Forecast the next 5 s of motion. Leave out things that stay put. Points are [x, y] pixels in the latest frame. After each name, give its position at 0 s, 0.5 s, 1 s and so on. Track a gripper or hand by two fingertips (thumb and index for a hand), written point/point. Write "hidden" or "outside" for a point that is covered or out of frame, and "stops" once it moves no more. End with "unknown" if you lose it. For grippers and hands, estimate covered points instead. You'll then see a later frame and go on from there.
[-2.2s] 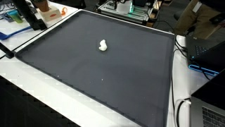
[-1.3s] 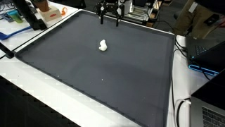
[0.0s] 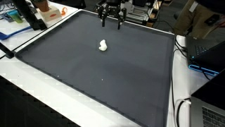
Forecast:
gripper: [104, 27]/[119, 29] [103, 32]/[117, 35] [102, 33]/[115, 36] [100, 27]/[113, 30] [98, 24]/[112, 28] [97, 24]/[111, 29] [94, 23]/[109, 27] [93, 24]/[107, 30] [92, 26]/[106, 32] [91, 24]/[105, 31] [89, 27]/[102, 36]

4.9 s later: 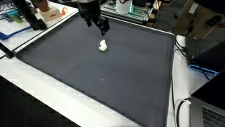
teal scoop with black grip block: [213, 21] [214, 21] [213, 20] [214, 20] [214, 20] [214, 19] [211, 19] [205, 20] [207, 14] [212, 5] [211, 10]
human hand: outside outside outside outside outside outside [219, 21]/[214, 24] [214, 21]/[210, 25] [214, 16]/[210, 20] [215, 9]/[211, 12] [214, 13]/[210, 17]
gripper: [90, 26]/[103, 34] [88, 31]/[101, 39] [87, 33]/[100, 41] [87, 37]/[98, 45] [86, 37]/[97, 45] [86, 37]/[96, 45] [84, 38]/[94, 46] [75, 25]/[88, 32] [84, 9]/[97, 18] [86, 7]/[98, 15] [90, 9]/[102, 16]

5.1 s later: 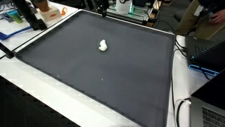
teal scoop with black grip block: [210, 11] [209, 9] [206, 8] [185, 7] [147, 7] [135, 7] [134, 4] [132, 3] [133, 3] [130, 3] [122, 5]
human hand: [213, 14]/[209, 17] [213, 12]/[209, 16] [210, 10]/[206, 14] [188, 10]/[185, 14] [147, 8]/[144, 13] [132, 1]/[130, 6] [131, 0]/[129, 4] [133, 1]/[130, 5] [156, 3]/[152, 7] [188, 9]/[184, 13] [207, 12]/[204, 17]
gripper: [92, 9]/[104, 16] [106, 3]/[119, 6] outside outside outside outside outside outside outside outside outside

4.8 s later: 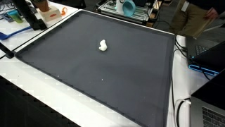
teal scoop with black grip block: [129, 2] [112, 10] [107, 18] [105, 21] [103, 26] [103, 30] [103, 31] [101, 33] [100, 33] [100, 29] [106, 21]
human hand: [207, 12]/[204, 17] outside outside [211, 18]/[208, 23] [212, 18]/[209, 22] [212, 17]/[209, 22] [212, 17]/[209, 22] [212, 17]/[209, 22] [211, 17]/[208, 22] [210, 19]/[207, 23] [197, 15]/[194, 19]
gripper: outside outside [102, 10]/[111, 12] [100, 13]/[108, 16] [98, 21]/[106, 23] [98, 24]/[106, 26] [98, 26]/[106, 28] [96, 28]/[104, 30] [95, 28]/[102, 30] [94, 26]/[101, 29] [98, 6]/[107, 8]

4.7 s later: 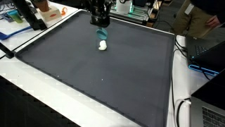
teal scoop with black grip block: [101, 26] [111, 16] [121, 5] [126, 5] [186, 8] hidden hidden hidden [213, 21] [215, 22] [216, 23]
human hand: [209, 20]/[206, 23] [187, 11]/[183, 16] [164, 2]/[160, 8] [122, 3]/[119, 9] [192, 10]/[188, 15] outside outside outside [219, 16]/[217, 21] [221, 18]/[218, 23] [221, 19]/[219, 23]
gripper: [95, 20]/[102, 23] outside outside outside outside [99, 2]/[115, 6] [97, 2]/[113, 6] [99, 12]/[114, 16] [100, 25]/[114, 28] [98, 28]/[111, 31] [98, 27]/[111, 31]

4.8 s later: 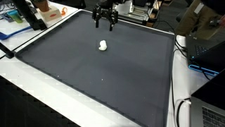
gripper: [98, 28]/[111, 31] [99, 27]/[112, 31] [101, 30]/[114, 34] [101, 33]/[114, 38] [101, 34]/[114, 39] [98, 32]/[112, 38] [98, 33]/[112, 38] [93, 30]/[107, 35] [91, 31]/[105, 38] [92, 34]/[106, 40] [92, 34]/[105, 41]

